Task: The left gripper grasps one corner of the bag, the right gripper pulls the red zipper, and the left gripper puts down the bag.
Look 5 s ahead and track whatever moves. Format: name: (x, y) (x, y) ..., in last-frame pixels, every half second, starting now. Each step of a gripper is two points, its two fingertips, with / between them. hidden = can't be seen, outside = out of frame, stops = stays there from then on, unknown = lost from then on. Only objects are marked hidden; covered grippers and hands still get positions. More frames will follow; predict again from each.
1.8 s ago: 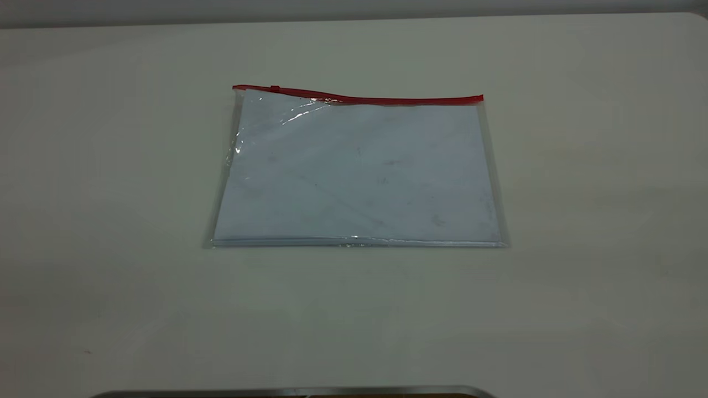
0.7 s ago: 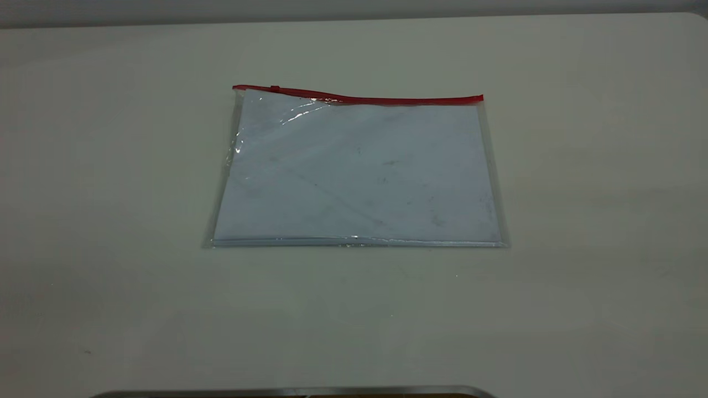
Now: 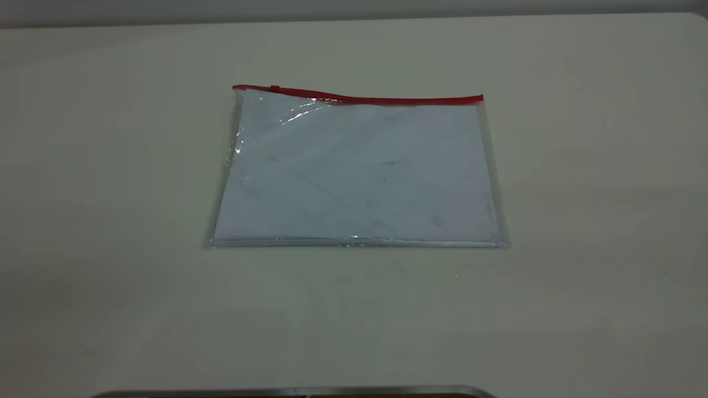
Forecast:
clear plastic bag with red zipper: (358, 170) (358, 170) (358, 170) (358, 170) (358, 170) (358, 170) (357, 166) (355, 161) (353, 156) stops
robot's left gripper: outside outside outside (80, 62)/(125, 61) (201, 95)/(229, 90) (240, 119)/(266, 116) (263, 118)/(281, 112) (273, 92)/(275, 93) (284, 73)/(285, 75) (279, 85)/(280, 87) (281, 86)/(281, 88)
robot's right gripper: outside outside outside outside/(591, 2) (558, 12)/(585, 14) (556, 7)/(584, 10) (556, 5)/(583, 8) outside outside (306, 20)/(321, 19) (290, 43)/(305, 42)

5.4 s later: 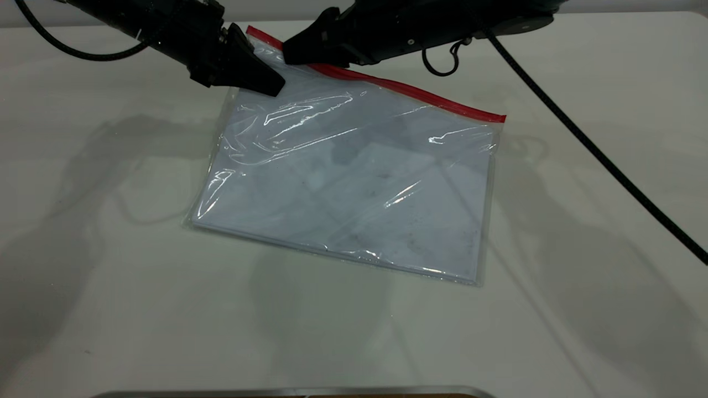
clear plastic bag with red zipper: (348, 160) (344, 157) (339, 154) (333, 150) (320, 141) (308, 132) (303, 127) (302, 127) (311, 160) (331, 196) (331, 197)
robot's left gripper: (281, 86)/(281, 88) (280, 87)/(281, 89) (286, 68)/(286, 70) (287, 38)/(287, 40) (286, 35)/(286, 36) (288, 16)/(288, 18) outside outside (287, 62)/(294, 57) (219, 12)/outside outside
robot's right gripper: (283, 53)/(298, 52) (287, 54)/(289, 53) (301, 48)/(302, 48) (318, 32)/(319, 31) (323, 50)/(325, 50) (346, 48)/(348, 48) (419, 122)/(420, 121) (478, 143)/(481, 143) outside outside outside

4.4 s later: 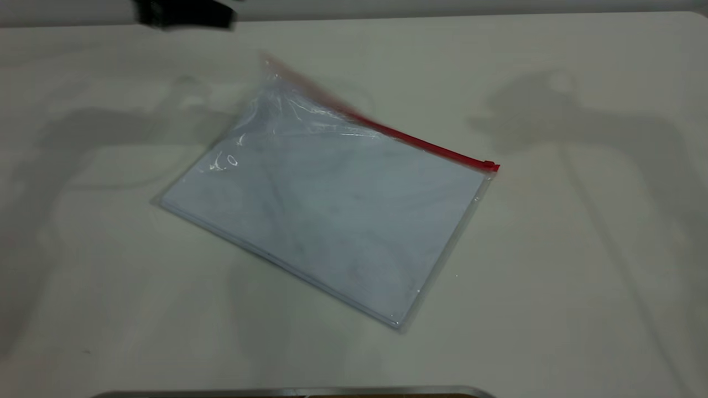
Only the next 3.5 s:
robot's left gripper: (236, 23)/outside outside outside outside outside outside outside outside

